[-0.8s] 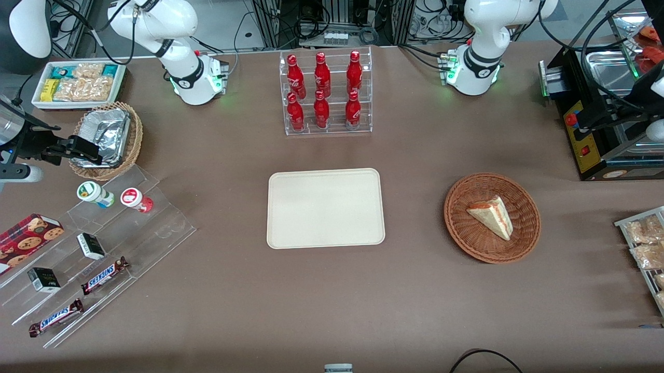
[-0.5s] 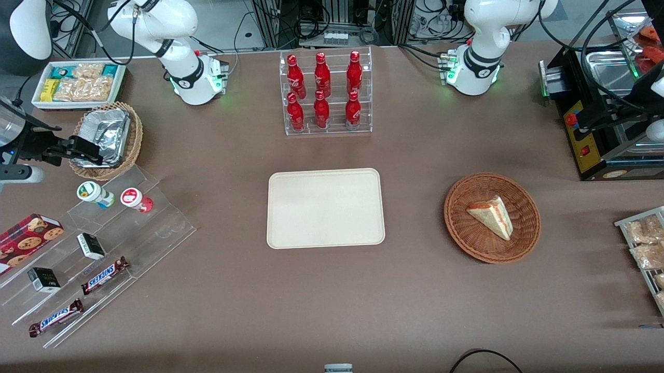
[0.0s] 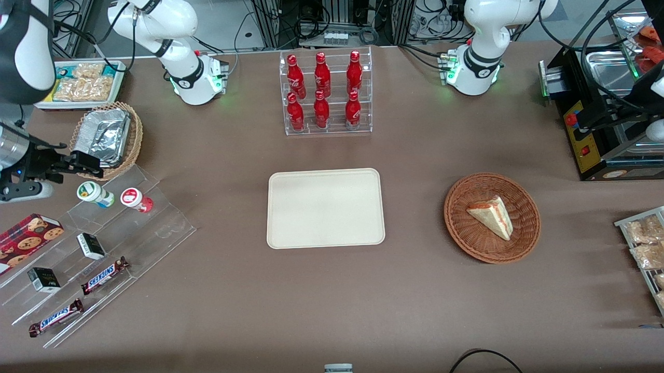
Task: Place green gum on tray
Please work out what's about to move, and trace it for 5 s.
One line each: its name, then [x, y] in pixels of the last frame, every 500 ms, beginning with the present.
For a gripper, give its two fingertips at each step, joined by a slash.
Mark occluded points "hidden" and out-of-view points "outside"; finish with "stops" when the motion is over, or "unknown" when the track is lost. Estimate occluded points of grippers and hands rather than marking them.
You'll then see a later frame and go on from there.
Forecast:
green gum canister: [94, 194] [94, 194] [94, 194] [94, 194] [94, 194] [94, 194] [94, 193] [94, 189] [141, 187] [220, 190] hidden
gripper: [65, 181]/[101, 175] [61, 199]/[94, 182] [63, 204]/[93, 184] [69, 199]/[97, 180] [73, 198]/[101, 179] [77, 198]/[104, 180] [84, 197]/[101, 186] [75, 192]/[93, 178] [122, 191]/[140, 178] [206, 189]/[225, 180] [280, 192]/[299, 187]

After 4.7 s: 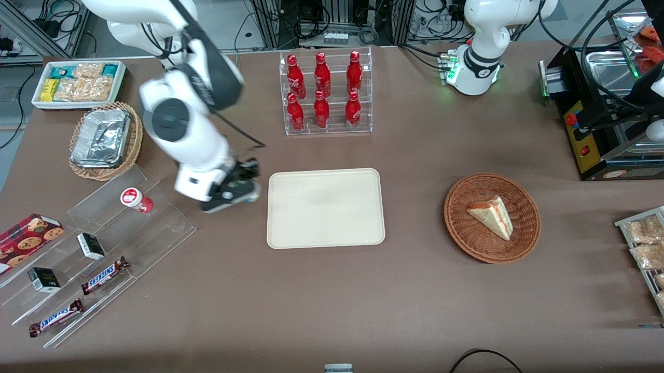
green gum canister: [247, 191] hidden hidden hidden hidden [324, 201] stops
gripper: [232, 190]/[251, 182] [293, 194]/[311, 190] [313, 197]/[330, 193] [316, 198]/[332, 195] [312, 201]/[333, 198] [283, 192]/[314, 190] [213, 168]/[247, 165] [131, 154]/[168, 150] [92, 156]/[127, 155] [71, 157]/[106, 158] [61, 166]/[96, 168]

